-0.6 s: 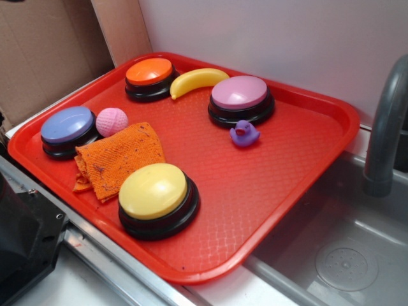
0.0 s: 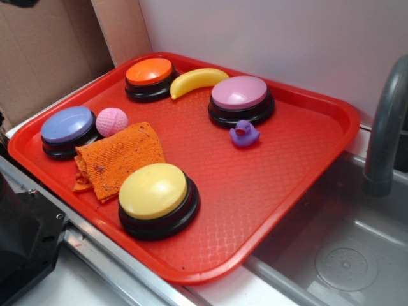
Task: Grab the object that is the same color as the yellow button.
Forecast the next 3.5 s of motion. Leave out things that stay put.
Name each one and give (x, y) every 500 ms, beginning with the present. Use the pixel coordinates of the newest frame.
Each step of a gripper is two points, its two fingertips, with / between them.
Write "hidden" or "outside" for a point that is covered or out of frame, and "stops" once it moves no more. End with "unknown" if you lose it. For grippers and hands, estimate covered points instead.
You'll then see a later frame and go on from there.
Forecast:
yellow toy banana: (198, 80) (198, 80) (198, 80) (198, 80) (198, 80) (198, 81) (186, 73) (157, 48)
robot's right gripper: outside/(36, 7) outside/(114, 17) (151, 15)/(164, 41) (184, 45)/(193, 70) (195, 65)/(203, 90) (201, 77)/(207, 97) (191, 82)/(197, 96) (154, 49)/(168, 59)

